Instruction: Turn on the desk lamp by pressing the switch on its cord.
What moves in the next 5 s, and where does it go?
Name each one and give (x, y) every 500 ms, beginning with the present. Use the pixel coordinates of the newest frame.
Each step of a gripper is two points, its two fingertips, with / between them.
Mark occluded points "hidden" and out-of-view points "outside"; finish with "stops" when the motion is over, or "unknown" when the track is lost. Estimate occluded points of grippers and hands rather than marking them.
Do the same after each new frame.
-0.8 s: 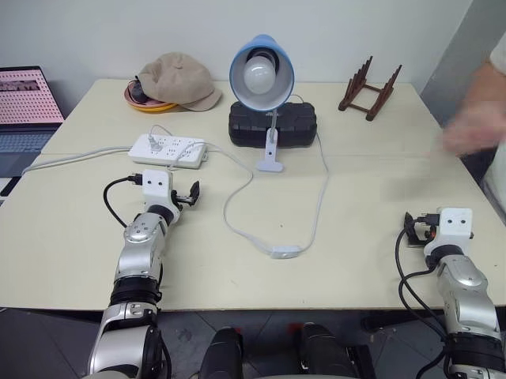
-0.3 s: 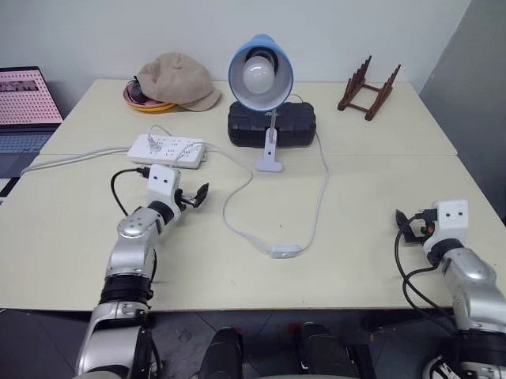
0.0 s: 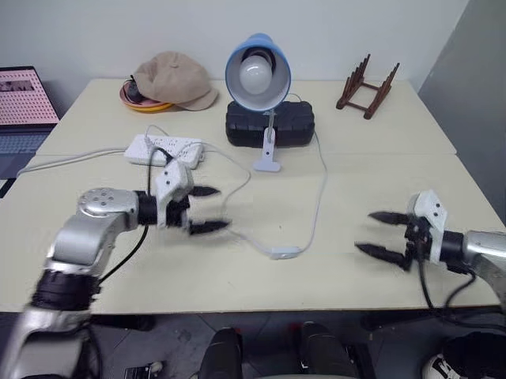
white inline cord switch: (285, 252) (285, 252) (285, 252) (284, 250) (296, 216) (305, 193) (301, 197) (297, 201) (295, 205) (295, 197) (307, 202)
left gripper: (221, 191)/(230, 223) (231, 218)/(231, 255) (240, 227)/(237, 268) (244, 227)/(241, 270) (250, 216)/(255, 248) (269, 202)/(279, 217) (280, 203)/(287, 212) (291, 204)/(296, 207) (293, 203)/(296, 204) (281, 204)/(286, 209) (263, 194)/(272, 218)
right gripper: (368, 215)/(354, 244) (320, 225)/(315, 258) (298, 235)/(297, 266) (291, 243)/(291, 260) (306, 217)/(301, 225) (316, 198)/(309, 205) (312, 203)/(306, 210) (309, 207)/(303, 214) (306, 209)/(300, 217) (306, 201)/(300, 210) (316, 201)/(311, 211)

